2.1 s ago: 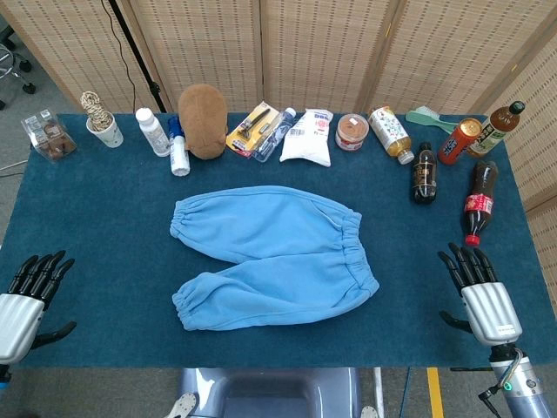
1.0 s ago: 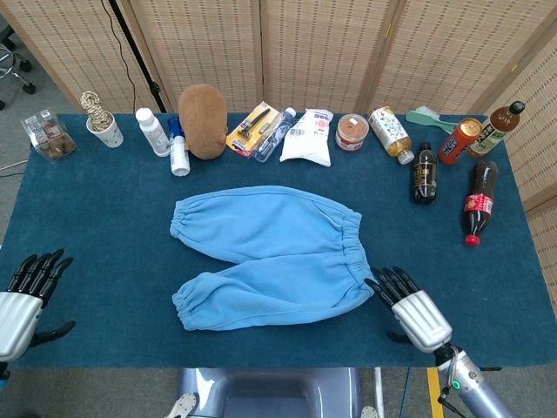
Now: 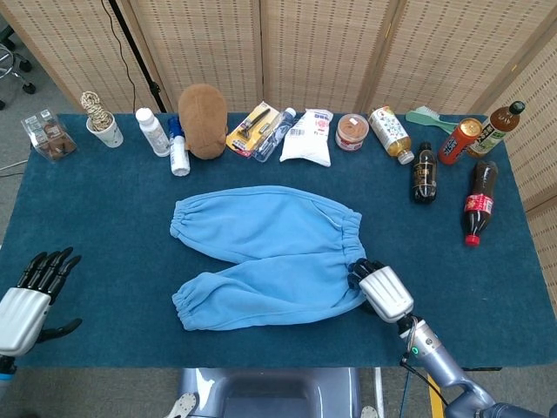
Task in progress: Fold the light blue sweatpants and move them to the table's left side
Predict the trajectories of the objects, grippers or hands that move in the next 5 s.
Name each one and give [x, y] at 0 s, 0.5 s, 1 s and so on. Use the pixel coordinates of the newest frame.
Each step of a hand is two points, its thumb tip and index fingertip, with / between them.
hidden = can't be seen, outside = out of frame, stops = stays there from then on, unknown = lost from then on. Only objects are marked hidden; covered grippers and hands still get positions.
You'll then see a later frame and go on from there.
light blue sweatpants: [275, 257] [275, 257] [275, 257] [275, 257] [275, 256] [277, 255] [275, 254] [272, 246] [268, 233] [268, 228] [264, 224]
left hand: [82, 320]/[81, 256] [128, 331]/[148, 280] [155, 331]/[182, 287] [178, 335]/[208, 297] [192, 330]/[219, 300] [196, 318]/[211, 303] [196, 312]/[206, 300] [184, 283]/[191, 273] [170, 239]/[177, 228] [176, 219]/[181, 206] [179, 206]/[182, 195]
right hand: [359, 301]/[350, 284] [357, 300]/[350, 289] [355, 300]/[349, 290] [356, 301]/[350, 290] [357, 301]/[353, 290] [357, 301]/[353, 289] [357, 301]/[353, 288] [353, 292]/[352, 277] [346, 254]/[346, 237] [333, 233]/[334, 215] [335, 214]/[334, 198]

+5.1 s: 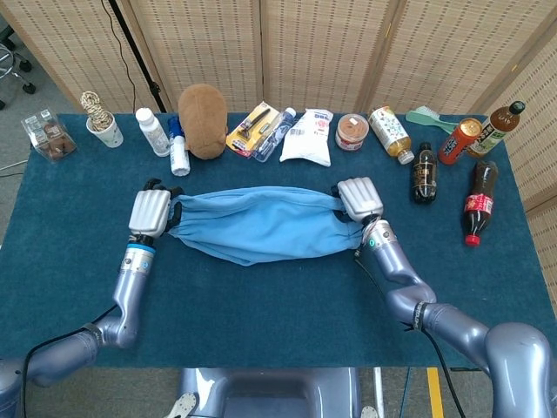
light blue sweatpants: [264, 223] [264, 224] [262, 224] [262, 224] [262, 224] [261, 224] [265, 224] [275, 225] [272, 224] [256, 221] [245, 218]
left hand: [179, 204]/[183, 192] [179, 205]/[180, 169] [163, 230]/[159, 172] [110, 260]/[96, 195] [73, 279]/[53, 212] [74, 278]/[55, 211] [75, 278]/[56, 211] [75, 278]/[57, 211] [75, 279]/[56, 212] [72, 277]/[54, 211] [68, 276]/[49, 211]
right hand: [335, 211]/[334, 194] [336, 214]/[330, 164] [347, 231]/[336, 174] [352, 250]/[331, 199] [351, 257]/[325, 218] [344, 246]/[323, 223] [346, 241]/[331, 224] [355, 240]/[339, 222] [329, 233]/[311, 215] [277, 221]/[261, 202] [234, 214]/[222, 192]

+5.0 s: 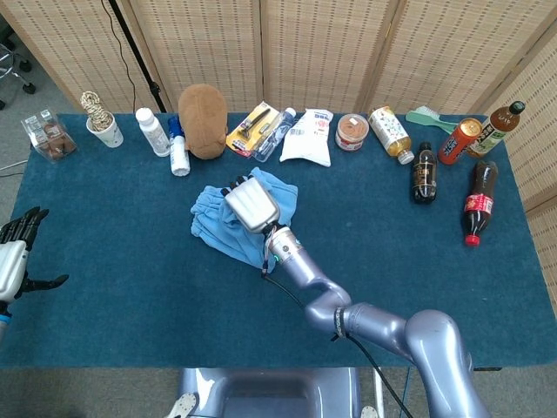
left hand: [68, 276]/[49, 211] [72, 279]/[56, 212] [100, 272]/[99, 208] [156, 256]/[178, 204] [195, 242]/[228, 200] [199, 241]/[231, 201] [201, 244]/[231, 203] [208, 243]/[237, 201] [212, 238]/[238, 197] [214, 233]/[236, 202] [217, 225]/[232, 204]
right hand: [234, 214]/[222, 192] [231, 221]/[210, 171] [292, 220]/[271, 163] [385, 251]/[379, 189] [436, 274]/[448, 211] [446, 281]/[466, 218] [447, 282]/[468, 219] [448, 280]/[470, 218] stops

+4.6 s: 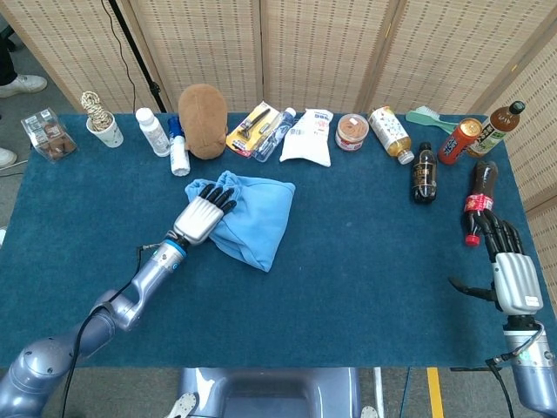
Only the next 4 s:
light blue sweatpants: [244, 218] [243, 218] [228, 215] [193, 205] [142, 215] [127, 229] [125, 230] [124, 233] [126, 236]
left hand: [214, 232]/[236, 203] [218, 223]/[231, 205] [203, 216]/[216, 198] [167, 210]/[179, 186] [112, 226]/[120, 198] [98, 244]/[106, 213] [99, 251]/[115, 209] [100, 260]/[117, 210] [93, 264]/[104, 210]
right hand: [448, 278]/[473, 215] [447, 279]/[472, 215] [447, 278]/[470, 215] [444, 281]/[466, 217] [437, 283]/[458, 218] [429, 285]/[447, 221] stops

